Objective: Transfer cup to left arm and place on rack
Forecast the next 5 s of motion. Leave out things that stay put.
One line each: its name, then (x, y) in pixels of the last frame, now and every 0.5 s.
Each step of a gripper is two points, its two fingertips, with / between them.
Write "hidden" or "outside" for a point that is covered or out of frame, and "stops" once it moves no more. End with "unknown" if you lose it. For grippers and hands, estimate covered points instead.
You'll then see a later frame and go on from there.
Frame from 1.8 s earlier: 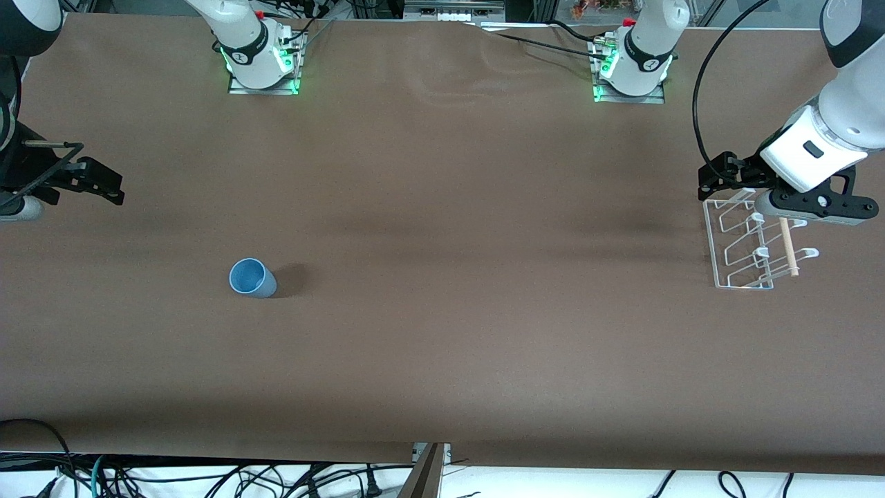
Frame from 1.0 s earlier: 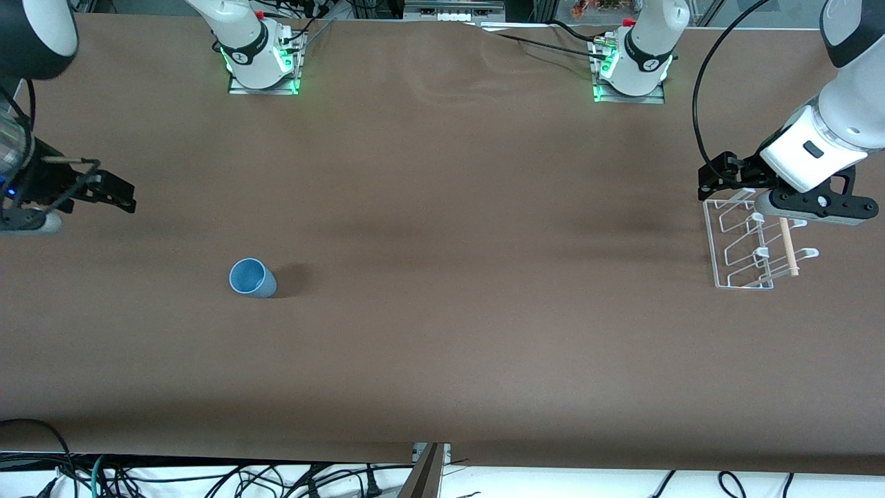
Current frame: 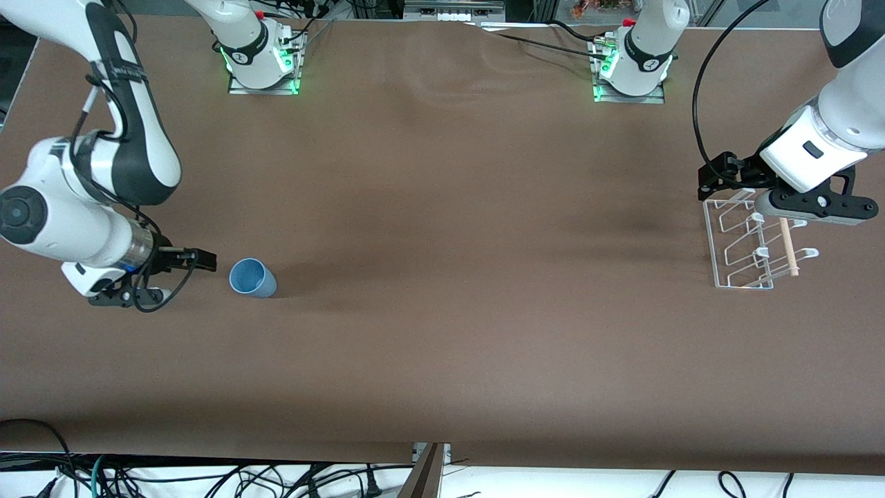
blue cup: (253, 278) (253, 278) (253, 278) (253, 278) (254, 279) (283, 283) (359, 269) (436, 247) (479, 235) (483, 236) (488, 236)
robot's left gripper: (701, 195)/(755, 202) (700, 195)/(755, 202) (700, 195)/(755, 202) (700, 194)/(754, 201) (695, 193)/(748, 200) (668, 186)/(718, 196) (605, 180)/(641, 203) (570, 194)/(594, 237) (520, 197)/(538, 249) (503, 203)/(518, 256) (488, 225)/(499, 264)
robot's right gripper: (170, 267)/(211, 267) (199, 283)/(236, 282) (205, 280)/(242, 280) (216, 279)/(250, 278) (234, 281)/(240, 281) (264, 285)/(265, 285) (341, 269)/(342, 269) (420, 241)/(421, 241) (463, 228)/(464, 229) (473, 229)/(474, 230) (473, 229)/(474, 230)

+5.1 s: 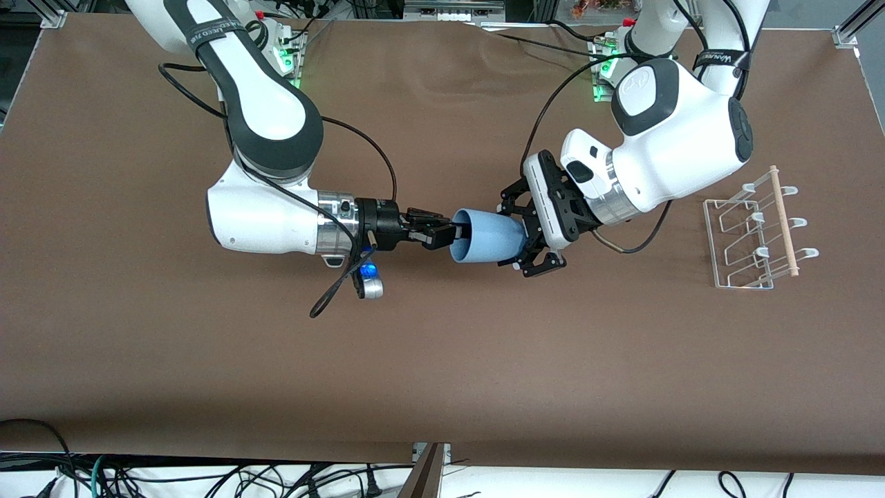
blue cup: (488, 237) (489, 237) (539, 229) (589, 222) hidden hidden (759, 167) (763, 171) (766, 174) hidden hidden
robot's left gripper: (488, 225)/(499, 264) (491, 225)/(502, 264) (530, 214)/(536, 252) (597, 205)/(606, 239) (663, 193)/(679, 224) (718, 166)/(740, 193) (748, 147)/(772, 171) (767, 150)/(790, 173) (769, 156)/(792, 178) (762, 161)/(784, 182) (760, 160)/(791, 188)
robot's right gripper: (473, 229)/(474, 230) (458, 232)/(470, 242) (398, 243)/(410, 264) (309, 255)/(338, 266) (205, 265)/(249, 272) (132, 242)/(185, 245) (100, 210)/(157, 214) (86, 205)/(144, 206) stops

